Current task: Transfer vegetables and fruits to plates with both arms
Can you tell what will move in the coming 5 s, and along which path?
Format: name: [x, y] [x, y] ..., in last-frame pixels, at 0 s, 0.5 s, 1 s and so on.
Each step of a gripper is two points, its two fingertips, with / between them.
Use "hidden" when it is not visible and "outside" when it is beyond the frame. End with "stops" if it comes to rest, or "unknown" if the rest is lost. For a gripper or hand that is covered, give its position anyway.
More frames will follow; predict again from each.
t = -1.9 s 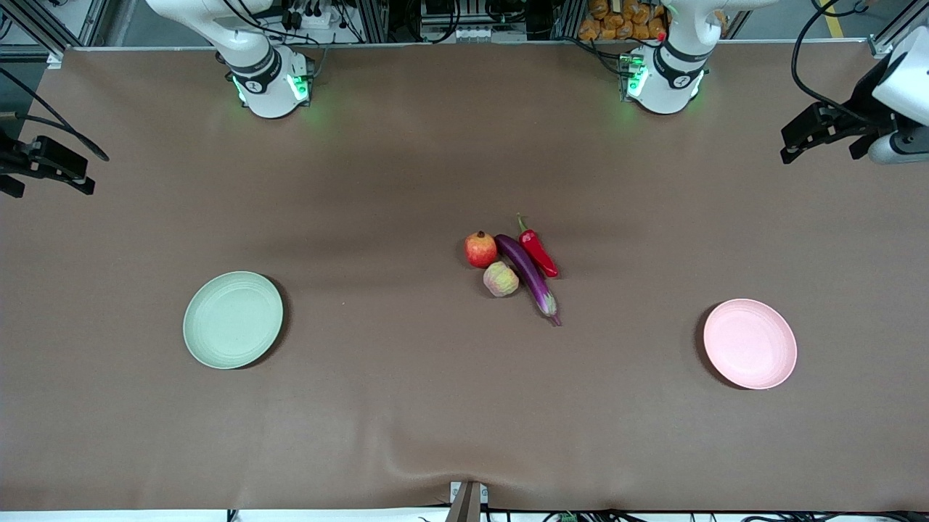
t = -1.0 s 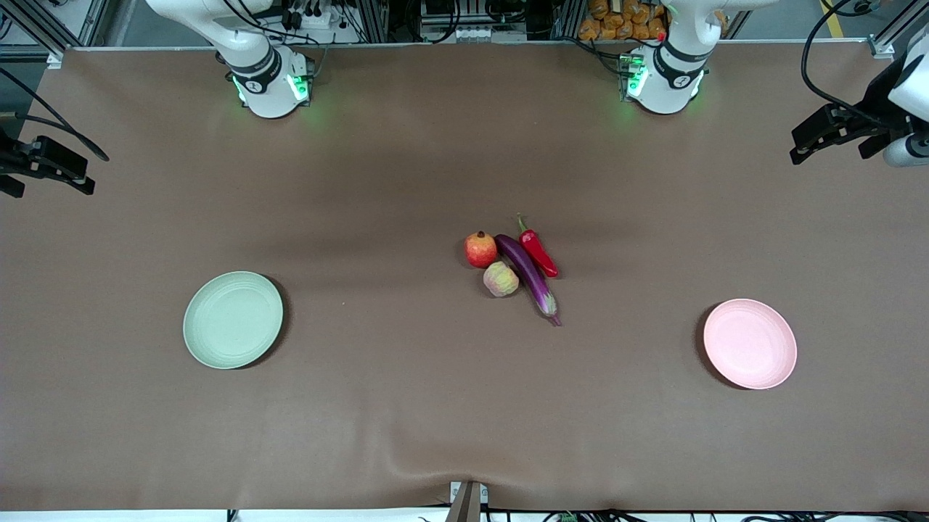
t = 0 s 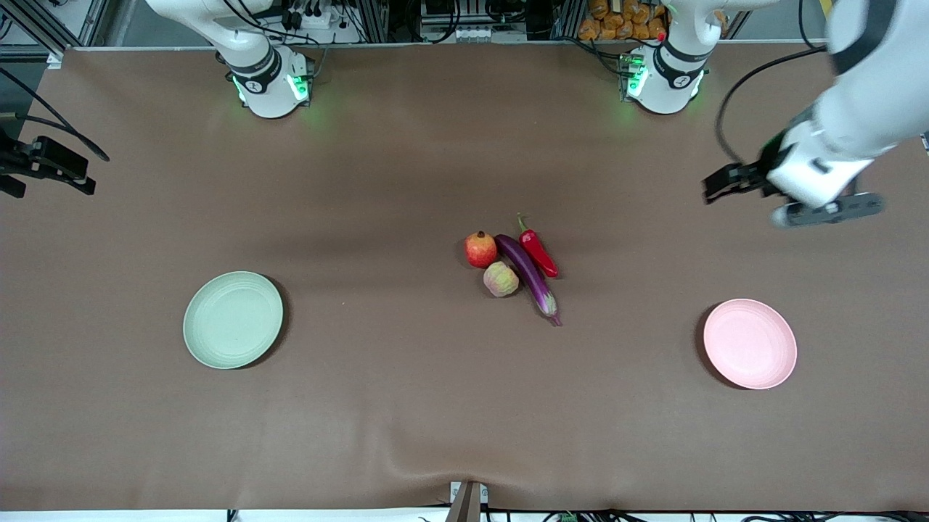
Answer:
red chili pepper: [539, 251] [539, 251] [539, 251] [539, 251] [539, 251] [539, 252] [599, 252] [726, 273] [765, 313] [771, 334] [768, 342]
robot's left gripper: [704, 201]/[755, 193] [600, 245]/[640, 227] [546, 255]/[566, 243] [538, 261]/[556, 249] [535, 265]/[553, 254] [539, 267]/[548, 261] [602, 269]/[612, 263] [725, 290]/[736, 285] [769, 329]/[780, 326] [769, 350]/[780, 348] [768, 355]/[801, 347]
robot's right gripper: [27, 192]/[91, 189] [27, 192]/[92, 189] [28, 192]/[92, 189] [28, 192]/[92, 189] [28, 192]/[92, 189] [40, 198]/[102, 195] [123, 231]/[180, 221] [256, 254]/[307, 249] [377, 256]/[419, 263] [438, 263]/[475, 268] [458, 245]/[496, 247]

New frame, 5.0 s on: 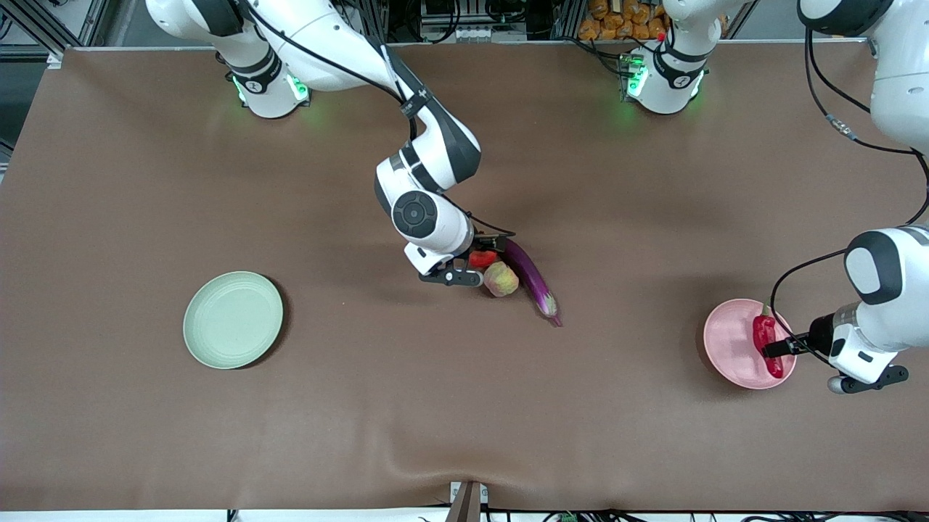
purple eggplant: [528, 277] [530, 277] [528, 277] [527, 277] [548, 276] [616, 287] [711, 303] [748, 318] [753, 332] stops
red pomegranate: [480, 249] [483, 251] [440, 255] [355, 271] [237, 294] [208, 302] [209, 297] hidden [213, 293] stops
robot's left gripper: [767, 353]/[801, 345] [658, 332]/[693, 312] [560, 315]/[589, 290] [525, 297]/[549, 273] [528, 283]/[539, 273] [610, 294]/[622, 285] [703, 308]/[717, 302] [749, 319]/[764, 319] [746, 338]/[760, 338] [733, 343]/[758, 342] [728, 348]/[767, 346]
robot's right gripper: [458, 245]/[495, 248] [461, 251]/[497, 254] [451, 245]/[482, 247] [341, 270]/[376, 276] [212, 297]/[245, 300] [191, 306]/[222, 306] [190, 302]/[228, 301] [235, 282]/[273, 289] [371, 266]/[404, 291] [466, 258]/[493, 284] [483, 264]/[508, 290]

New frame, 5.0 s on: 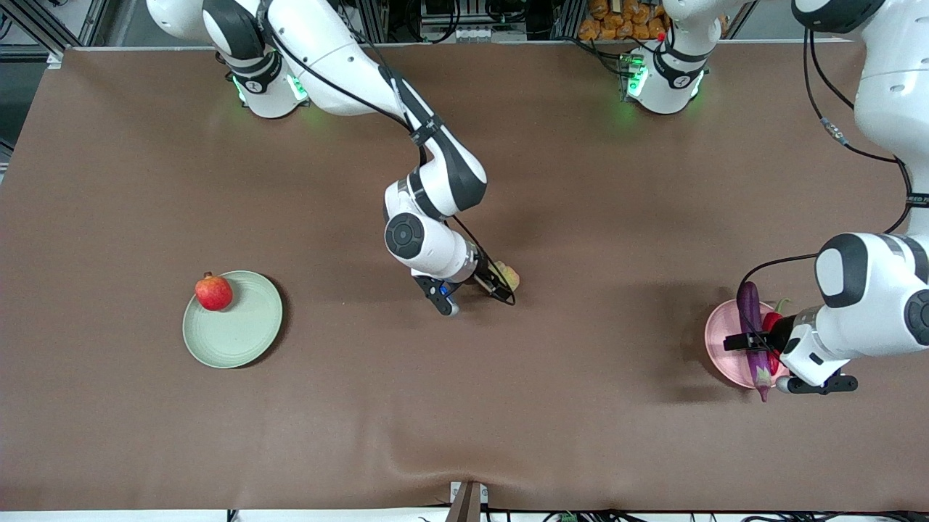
pale yellow-pink peach: [501, 278] [505, 277] [462, 280] [345, 289] [265, 299] [246, 308] [247, 316] stops
robot's left gripper: [728, 347]/[767, 345] [745, 320]/[791, 317] [803, 255]/[864, 247] [800, 200]/[864, 193] [790, 191]/[854, 183] [793, 185]/[857, 176] [796, 184]/[860, 175] [800, 181]/[863, 171] [798, 178]/[861, 169] [797, 174]/[861, 165] [793, 171]/[856, 162]
robot's right gripper: [483, 264]/[508, 291] [493, 269]/[513, 290] [473, 272]/[493, 292] [346, 279]/[374, 296] [232, 298]/[261, 305] [228, 309]/[255, 315] [221, 306]/[256, 314] [185, 298]/[225, 304] [102, 266]/[153, 266] [72, 246]/[130, 245] [48, 229]/[107, 228]

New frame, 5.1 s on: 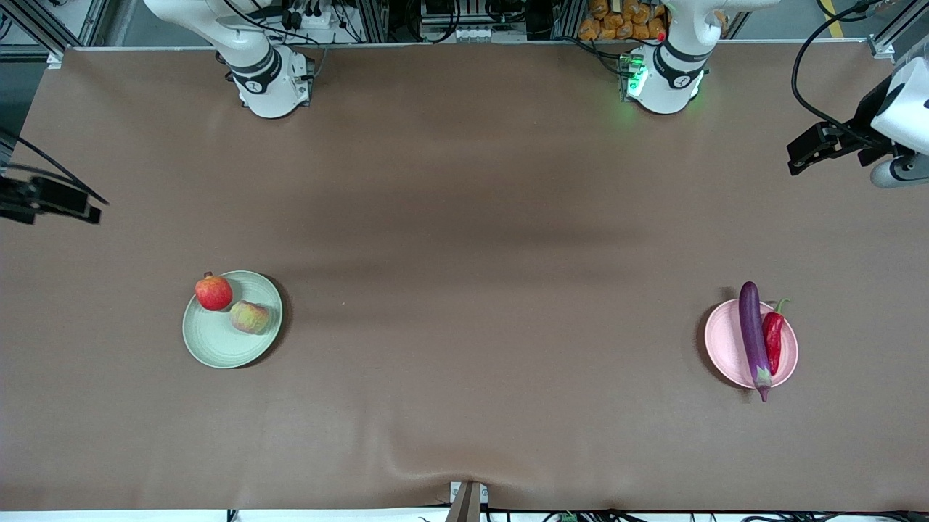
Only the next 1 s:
robot's right gripper: [37, 218]/[97, 217] [26, 177]/[91, 176] [44, 171]/[106, 173]

